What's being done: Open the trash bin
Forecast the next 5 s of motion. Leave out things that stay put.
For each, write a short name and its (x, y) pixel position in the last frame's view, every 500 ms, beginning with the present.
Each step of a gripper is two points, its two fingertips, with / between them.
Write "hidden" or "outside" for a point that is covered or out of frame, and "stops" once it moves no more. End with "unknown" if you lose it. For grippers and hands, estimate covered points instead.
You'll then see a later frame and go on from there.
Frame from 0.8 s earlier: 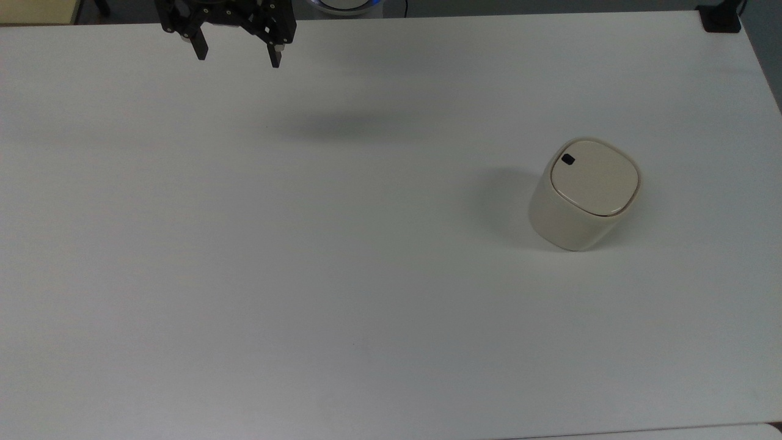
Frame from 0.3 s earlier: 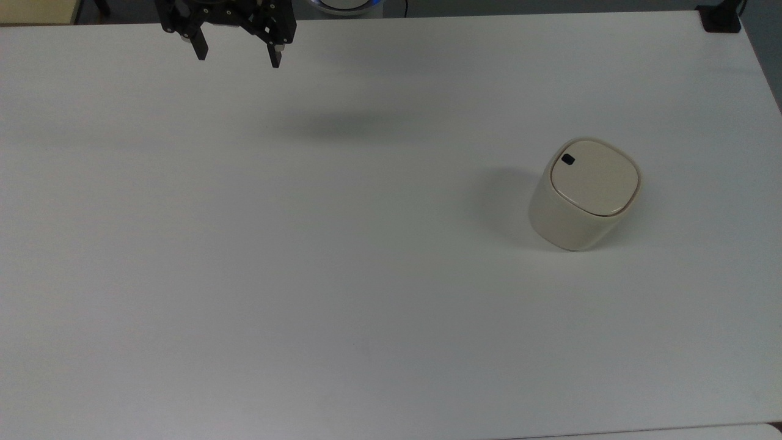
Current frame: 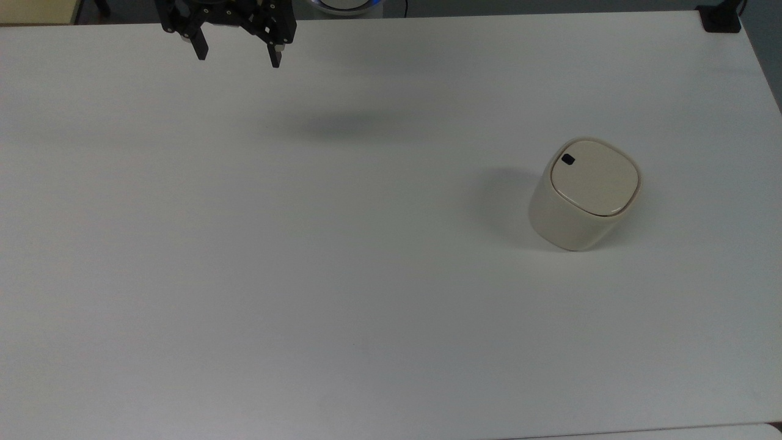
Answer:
gripper: (205, 55)/(272, 62) (206, 55)/(273, 62) (206, 55)/(273, 62) (206, 55)/(273, 62) (207, 55)/(274, 62) (228, 67)/(295, 71) (323, 91)/(389, 85) (426, 118)/(484, 102) (491, 141)/(539, 119) (558, 152)/(564, 148) (578, 158)/(582, 155)

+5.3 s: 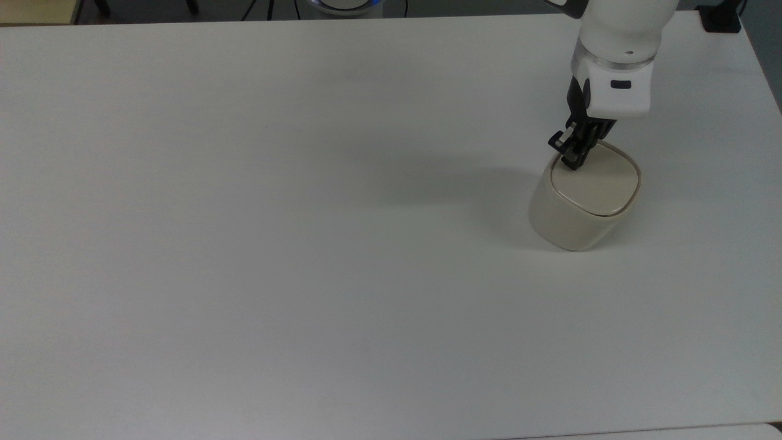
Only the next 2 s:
gripper: (574, 164)/(578, 161) (576, 162)/(580, 159) (480, 107)/(509, 94) (307, 50)/(376, 45) (242, 36)/(311, 38)

